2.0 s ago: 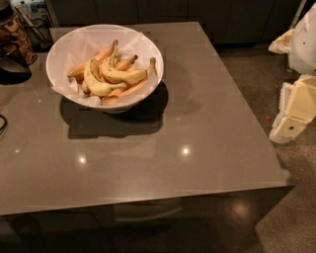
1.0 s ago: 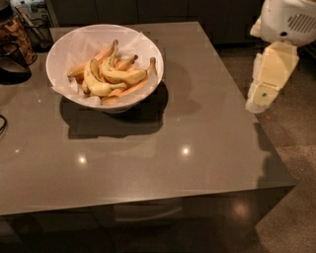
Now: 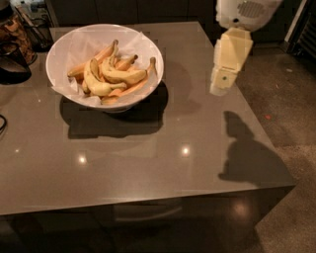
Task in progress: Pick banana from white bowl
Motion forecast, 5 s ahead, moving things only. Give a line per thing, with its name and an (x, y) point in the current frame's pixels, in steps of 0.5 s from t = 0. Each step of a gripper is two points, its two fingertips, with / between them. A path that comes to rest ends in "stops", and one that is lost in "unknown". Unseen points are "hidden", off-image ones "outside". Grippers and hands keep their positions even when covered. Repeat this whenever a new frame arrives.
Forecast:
robot gripper: (221, 89)/(217, 92) (198, 83)/(196, 86) (185, 79)/(184, 83) (176, 75)/(174, 78) (167, 72)/(166, 76) (158, 71)/(157, 75) (148, 73)/(147, 77) (135, 75)/(136, 73) (131, 71)/(132, 66) (127, 61)/(128, 56) (123, 54)/(125, 48)

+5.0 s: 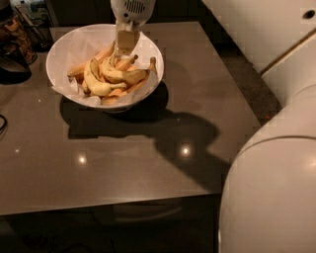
robot gripper: (123, 54)/(125, 48) (120, 60)/(122, 52) (118, 68)/(120, 56) (117, 69)/(120, 57) (118, 67)/(120, 56) (117, 67)/(119, 56) (117, 68)/(119, 57) (116, 73)/(119, 61) (115, 81)/(118, 67) stops

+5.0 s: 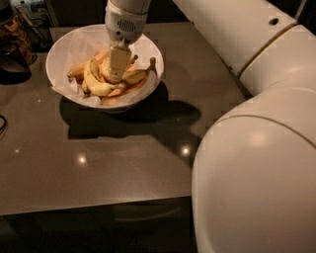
robot gripper: (115, 82)/(118, 69) (114, 82)/(117, 68) (114, 82)/(117, 68) (113, 82)/(116, 68) (113, 82)/(116, 69) (113, 82)/(116, 68) (113, 82)/(116, 68) (115, 84)/(118, 70) (119, 87)/(122, 73) (124, 89)/(126, 74) (126, 87)/(128, 74)

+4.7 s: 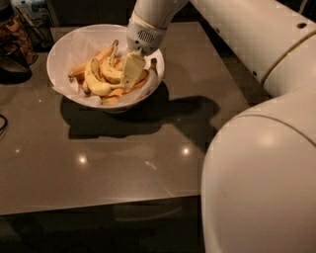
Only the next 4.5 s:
yellow banana: (121, 74) (121, 73) (120, 71) (121, 69) (116, 59) (116, 59) (117, 61) (117, 64) (115, 66) (118, 74)
robot gripper: (125, 89)/(128, 75) (126, 86)/(128, 74) (127, 83)/(128, 73) (129, 79)/(129, 71) (129, 71)/(128, 63) (129, 71)/(128, 63) (131, 74)/(129, 65) (133, 78)/(130, 68) (131, 81)/(128, 70) (134, 90)/(131, 78)

